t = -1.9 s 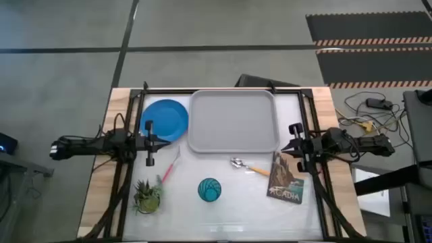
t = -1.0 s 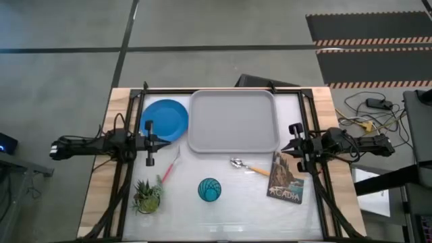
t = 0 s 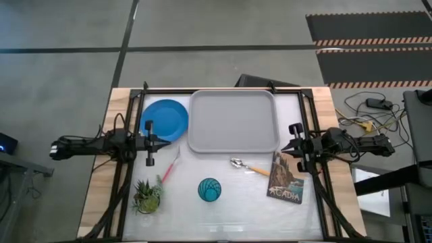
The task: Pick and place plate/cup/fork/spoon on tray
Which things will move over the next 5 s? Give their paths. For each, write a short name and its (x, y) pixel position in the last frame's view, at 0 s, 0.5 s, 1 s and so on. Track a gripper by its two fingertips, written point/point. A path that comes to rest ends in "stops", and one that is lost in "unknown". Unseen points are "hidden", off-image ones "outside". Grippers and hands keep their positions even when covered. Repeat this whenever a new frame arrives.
robot's left gripper: (172, 144)/(172, 144) (172, 144)/(172, 144) (164, 136)/(164, 136) (137, 124)/(137, 124) (140, 120)/(140, 120) (166, 120)/(166, 120) (198, 130)/(198, 130) (200, 141)/(200, 141) (204, 161)/(204, 161) (212, 180)/(212, 180) (209, 193)/(209, 193)
robot's right gripper: (281, 152)/(281, 152) (281, 152)/(281, 152) (283, 151)/(283, 151) (283, 151)/(283, 151) (290, 138)/(290, 138) (296, 134)/(296, 134) (293, 127)/(293, 127) (291, 126)/(291, 126) stops

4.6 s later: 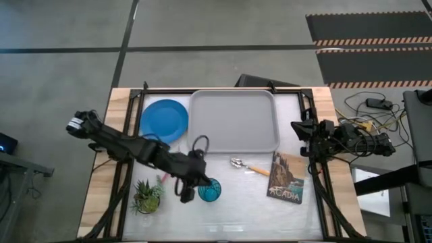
teal cup: (209, 190) (209, 190) (209, 190) (209, 190) (211, 188) (210, 168) (205, 121) (202, 94) stops
robot's left gripper: (212, 184)/(212, 184) (208, 193)/(208, 193) (210, 196)/(208, 206) (210, 196)/(208, 206) (209, 201)/(209, 201) (218, 180)/(218, 180) (212, 112)/(212, 112) (205, 97)/(205, 97) (205, 98)/(205, 98) (204, 95)/(204, 95) (204, 94)/(204, 96)

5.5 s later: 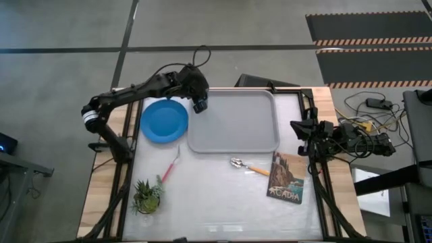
blue plate: (164, 121) (164, 121) (164, 121) (164, 121) (164, 121) (164, 121) (164, 120) (163, 117) (167, 117) (184, 123) (216, 131)
robot's left gripper: (204, 92)/(205, 94) (198, 125)/(198, 126) (174, 140)/(174, 142) (165, 138)/(167, 145) (168, 137)/(170, 144) (169, 137)/(171, 144) (170, 136)/(171, 141) (169, 135)/(169, 135) (170, 133)/(170, 133) (180, 137)/(180, 137) (210, 148)/(210, 148)

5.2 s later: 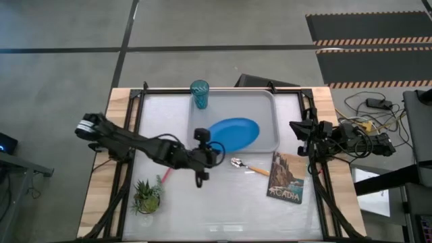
blue plate: (232, 135) (244, 124) (242, 122) (241, 121) (238, 120) (237, 119) stops
robot's left gripper: (221, 149)/(221, 149) (236, 141)/(236, 141) (238, 138)/(238, 138) (237, 135)/(237, 135) (235, 136)/(235, 136) (232, 133)/(233, 137) (231, 128)/(232, 133) (227, 133)/(228, 138) (211, 148)/(214, 153) (174, 154)/(178, 158) (168, 160)/(172, 164)

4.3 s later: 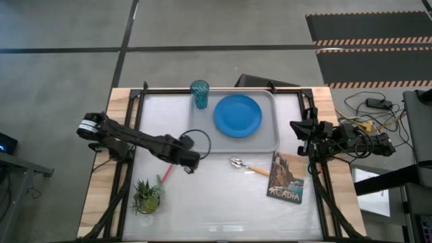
pink-handled fork: (171, 164) (172, 165) (172, 166) (173, 166) (174, 164) (175, 161) (187, 167) (200, 173) (213, 178) stops
robot's left gripper: (181, 152)/(185, 156) (166, 158)/(170, 162) (168, 160)/(172, 164) (172, 161)/(176, 164) (174, 162)/(178, 166) (181, 160)/(181, 160) (212, 169)/(212, 171) (214, 178)/(214, 179) stops
robot's right gripper: (288, 124)/(288, 124) (288, 124)/(288, 124) (288, 124)/(288, 124) (288, 124)/(288, 124) (288, 124)/(288, 124) (288, 124)/(288, 124) (287, 137)/(287, 137) (269, 149)/(269, 149) (241, 159)/(241, 158) (228, 167)/(228, 167) (220, 174)/(220, 173)

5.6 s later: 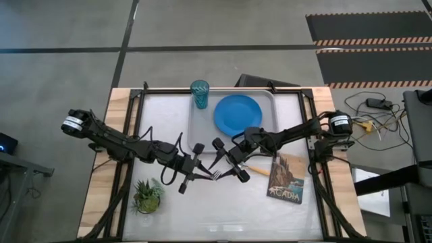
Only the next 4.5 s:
pink-handled fork: (211, 176) (214, 171) (213, 169) (212, 169) (211, 169) (211, 140) (212, 127) (210, 125) stops
robot's left gripper: (214, 177)/(213, 178) (215, 172)/(215, 173) (216, 170)/(215, 171) (216, 170)/(215, 172) (208, 157)/(207, 164) (194, 137)/(196, 144) (198, 138)/(200, 144) (203, 134)/(207, 141) (206, 126)/(212, 134) (208, 128)/(209, 130)
robot's right gripper: (216, 179)/(210, 170) (217, 181)/(210, 173) (214, 178)/(210, 173) (212, 174)/(211, 174) (210, 173)/(210, 173) (207, 130)/(207, 130) (207, 121)/(207, 121) stops

